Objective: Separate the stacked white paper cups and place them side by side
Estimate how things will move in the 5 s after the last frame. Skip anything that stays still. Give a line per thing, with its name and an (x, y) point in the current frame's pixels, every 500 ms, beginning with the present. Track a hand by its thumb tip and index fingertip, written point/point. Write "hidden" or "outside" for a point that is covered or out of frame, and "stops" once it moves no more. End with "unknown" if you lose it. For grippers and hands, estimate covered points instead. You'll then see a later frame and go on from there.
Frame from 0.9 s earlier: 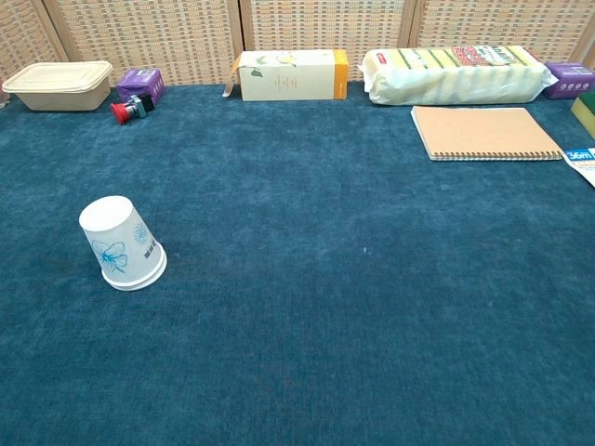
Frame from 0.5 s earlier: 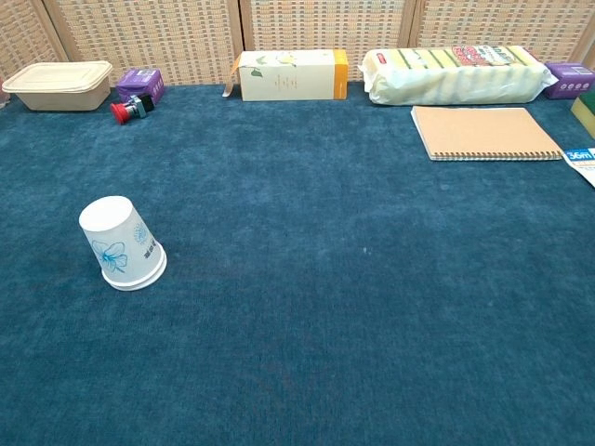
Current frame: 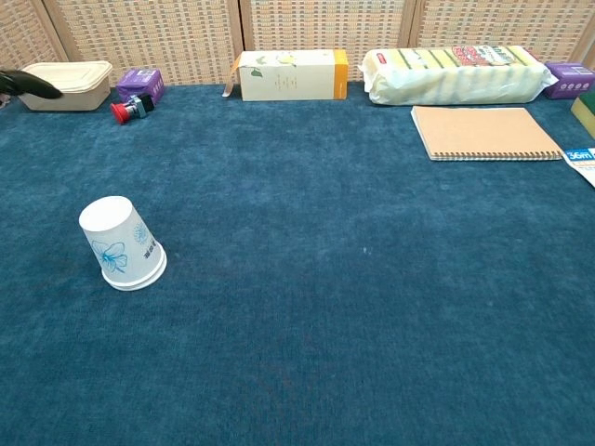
white cup with blue flower: (123, 242) (123, 242) (123, 242) (121, 236) (101, 203) (58, 167) (36, 195) (65, 242) (73, 237) (69, 235) (63, 240)
grey and black robot hand: (0, 190)/(62, 96) (73, 241)/(140, 150) (89, 240)/(134, 180) (95, 235)/(128, 194) (71, 202)/(105, 158) (25, 163)/(56, 117) (11, 192)/(35, 151) (49, 244)/(78, 205) (67, 246)/(98, 205) (62, 244)/(95, 201) (44, 235)/(49, 163)

